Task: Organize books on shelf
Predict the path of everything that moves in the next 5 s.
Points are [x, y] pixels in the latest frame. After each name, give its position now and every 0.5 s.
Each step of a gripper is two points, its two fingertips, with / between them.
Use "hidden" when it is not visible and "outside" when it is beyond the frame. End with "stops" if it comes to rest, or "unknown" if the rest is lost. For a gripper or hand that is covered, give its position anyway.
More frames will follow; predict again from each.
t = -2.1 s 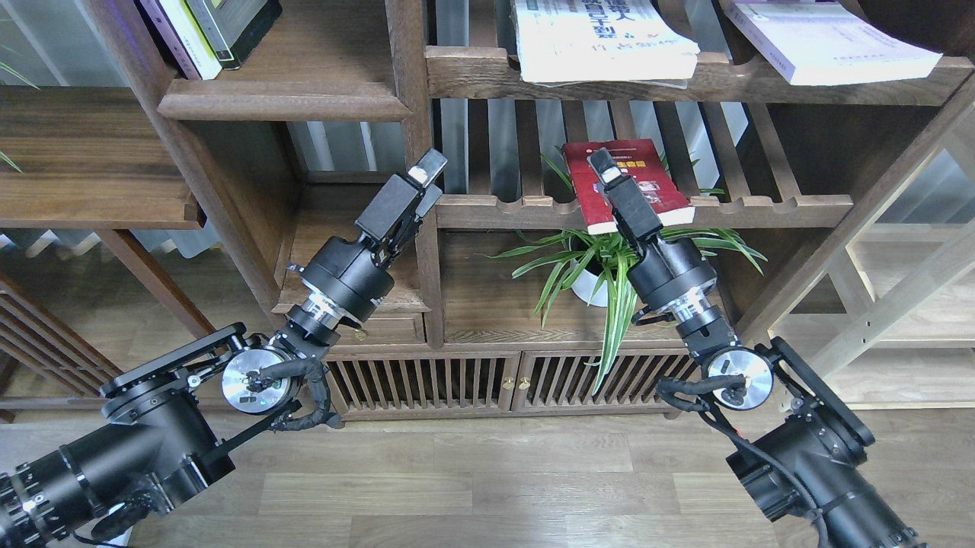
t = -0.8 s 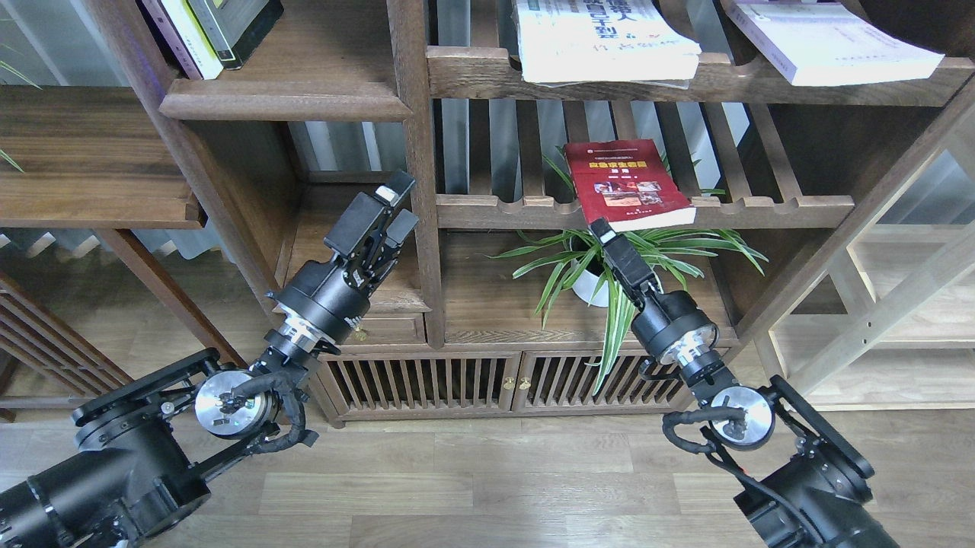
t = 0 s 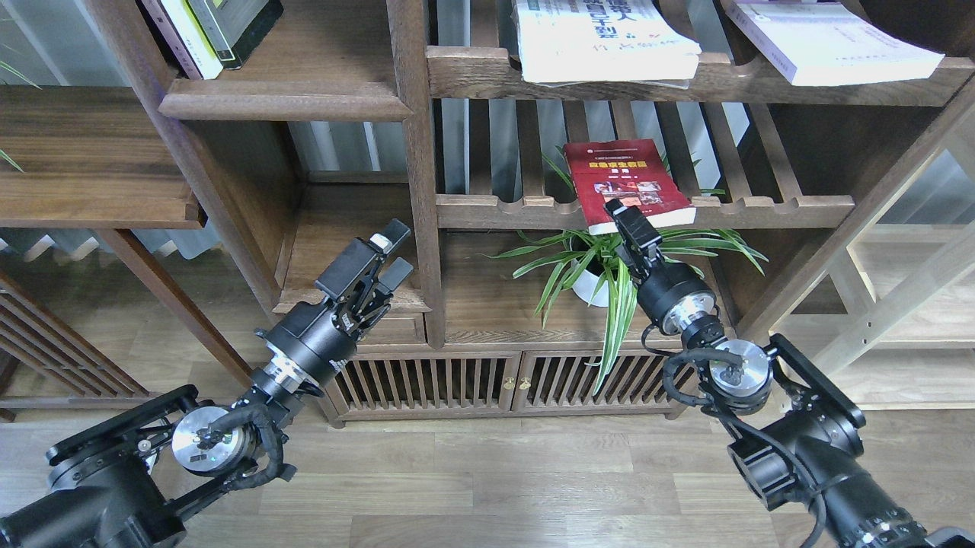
red book: [628, 184] [628, 184] [628, 184] [628, 184] [628, 184] [628, 184] [628, 184] [627, 183] [622, 177] [621, 173] [607, 182]
robot's left gripper: [388, 225]/[447, 273] [365, 257]/[422, 302] [351, 263]/[407, 308] [346, 264]/[402, 309] stops
robot's right gripper: [647, 219]/[593, 249] [656, 218]/[602, 244] [664, 210]/[609, 233] [669, 206]/[615, 225] [665, 208]/[612, 226] [666, 202]/[618, 218] [658, 201]/[622, 214] [650, 206]/[627, 214] [641, 199]/[632, 202] [641, 194]/[638, 196] [623, 213]/[620, 214]

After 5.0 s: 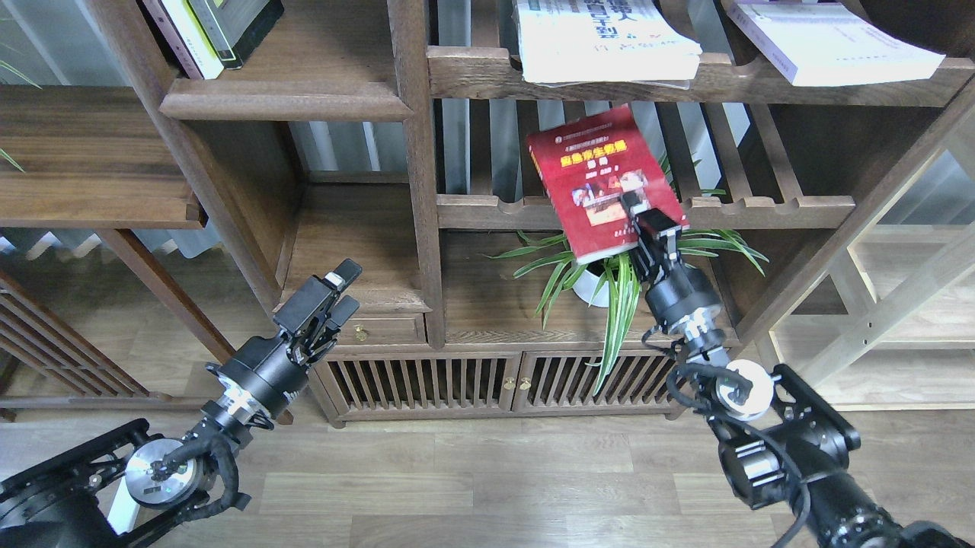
red book: [606, 183] [576, 242] [538, 242] [516, 252] [499, 260] [497, 262] [494, 266] [485, 274] [489, 273] [484, 273] [429, 265]
robot's left gripper: [339, 263]/[395, 308] [376, 233]/[430, 279] [429, 235]/[480, 281] [447, 226]/[497, 273] [447, 228]/[495, 276] [469, 244]/[510, 297] [483, 245]/[490, 252] [474, 246]/[475, 247] [472, 250]/[472, 250] [465, 259]/[465, 259] [406, 253]/[406, 253]
robot's right gripper: [622, 216]/[619, 217] [601, 265]/[598, 266] [562, 255]/[559, 256] [535, 272]/[531, 274] [522, 278]/[519, 280] [514, 281]/[511, 283] [507, 286]/[502, 290] [498, 296]/[476, 312] [511, 280]/[471, 310] [556, 254]/[509, 284] [575, 243]/[526, 273]

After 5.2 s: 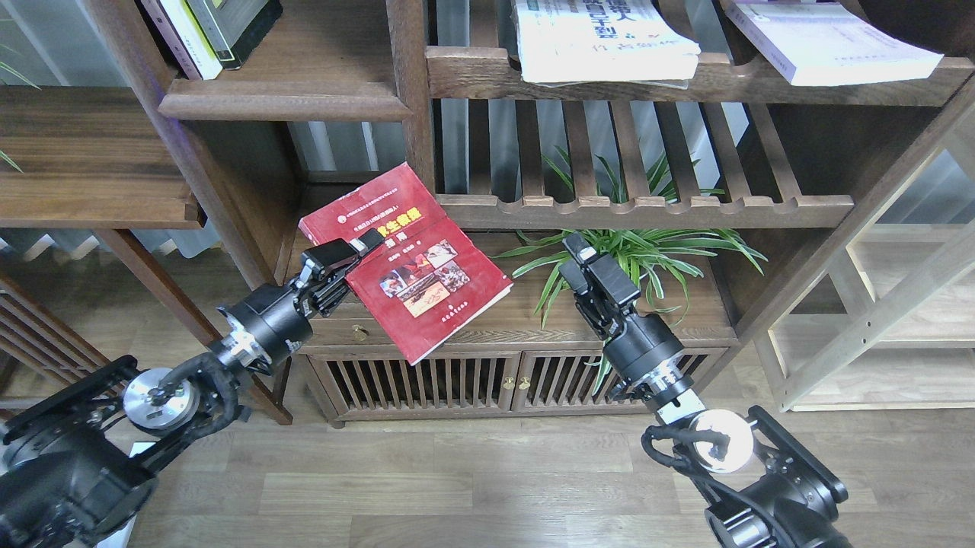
red book: [405, 262] [353, 220] [293, 161] [237, 107] [235, 79] [222, 56] [180, 33] [163, 26] [164, 22] [166, 12] [196, 7]
robot's left gripper: [391, 244]/[391, 244] [358, 241]/[358, 241] [285, 106]/[285, 106] [232, 76]/[232, 76] [228, 29]/[228, 29] [212, 13]/[212, 13] outside outside outside outside outside
robot's right gripper: [589, 241]/[540, 270] [599, 248]/[550, 278] [633, 228]/[584, 263] [611, 236]/[562, 275] [617, 236]/[567, 274] [616, 236]/[565, 275] [613, 233]/[563, 271] [613, 230]/[563, 269] [609, 231]/[558, 270] stops

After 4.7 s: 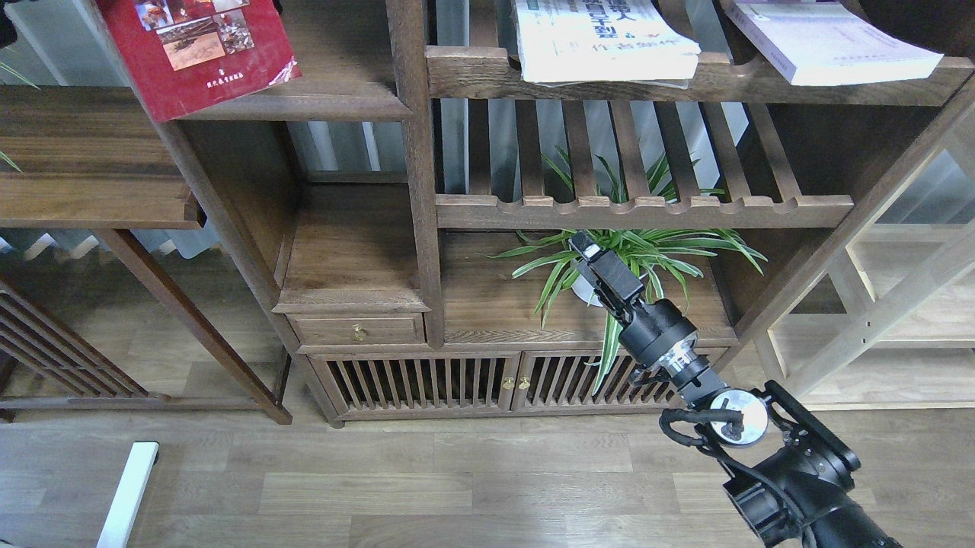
red book: [184, 12] [190, 5] [175, 3] [245, 3] [263, 2] [270, 3] [275, 4] [267, 8] [259, 12] stops
robot's right gripper: [606, 233]/[555, 272] [603, 228]/[552, 268] [585, 213]/[533, 253] [585, 214]/[533, 254] [589, 211]/[535, 250] [595, 220]/[542, 258] [597, 222]/[544, 260] stops

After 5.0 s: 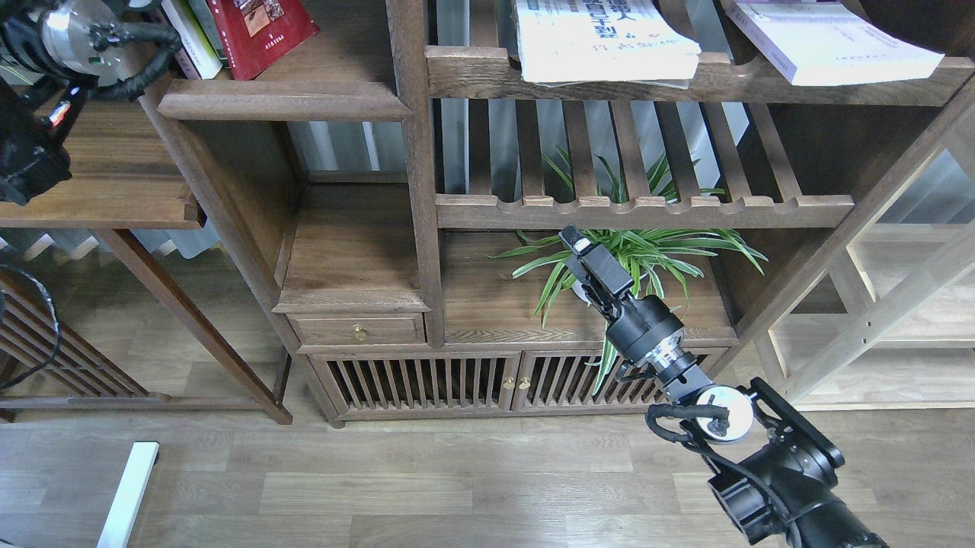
robot's left gripper: outside outside outside outside outside outside [254, 76]/[300, 109] [336, 132]/[380, 161] [379, 187]/[441, 227] [406, 214]/[469, 257] [406, 228]/[468, 271]
robot's right gripper: [595, 228]/[543, 266] [594, 229]/[542, 267] [600, 229]/[548, 268] [631, 226]/[579, 265] [662, 207]/[608, 246] [699, 184]/[642, 228] [748, 182]/[689, 226] [797, 142]/[727, 182] [855, 109]/[777, 140] [893, 74]/[812, 101] [888, 53]/[812, 77]

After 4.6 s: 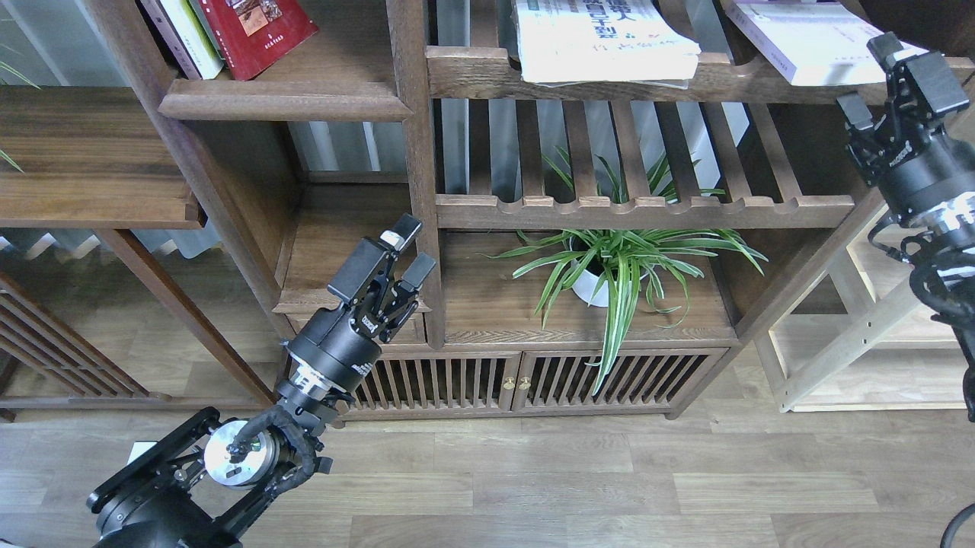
pale lavender book: [827, 37] [827, 37] [827, 37] [827, 37] [827, 37] [827, 37] [825, 35] [825, 27] [839, 20] [864, 24] [883, 51]
robot's right gripper: [893, 66]/[813, 92] [883, 60]/[809, 83] [872, 57]/[800, 77] [872, 51]/[803, 71] [868, 56]/[807, 74] [853, 54]/[808, 68] [837, 54]/[804, 64] [835, 47]/[817, 52] [839, 29]/[834, 31] [879, 44]/[873, 45] [906, 60]/[901, 62]

